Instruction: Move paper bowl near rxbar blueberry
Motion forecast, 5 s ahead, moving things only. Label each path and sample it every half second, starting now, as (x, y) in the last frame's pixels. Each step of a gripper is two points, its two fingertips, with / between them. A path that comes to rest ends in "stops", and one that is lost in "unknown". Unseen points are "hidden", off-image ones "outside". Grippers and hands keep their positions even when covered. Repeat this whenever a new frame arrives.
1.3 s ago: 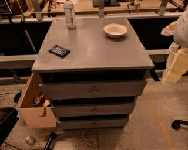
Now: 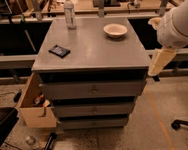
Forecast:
robot gripper with tan fingers: (148, 22)/(151, 75) (139, 7)/(142, 56) (136, 1)/(140, 48) (136, 0)/(140, 46) (133, 0)/(138, 41) (131, 0)/(136, 39) (130, 2)/(133, 39) (129, 3)/(131, 39) (127, 3)/(127, 39) (122, 8)/(122, 39) (117, 20)/(118, 37)

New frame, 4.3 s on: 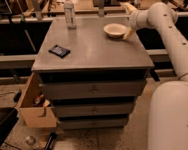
white paper bowl: (115, 30) (114, 30) (113, 28) (112, 27) (112, 26) (110, 21) (105, 20) (98, 23) (91, 25) (88, 36) (87, 47)
robot gripper with tan fingers: (124, 4)/(124, 39) (119, 16)/(119, 37) (117, 22)/(117, 35) (117, 26)/(116, 33) (117, 27)/(115, 32) (115, 23)/(115, 28) (111, 23)/(111, 27) (106, 25)/(106, 30) (102, 27)/(102, 32) (99, 36)/(100, 41) (97, 45)/(99, 50)

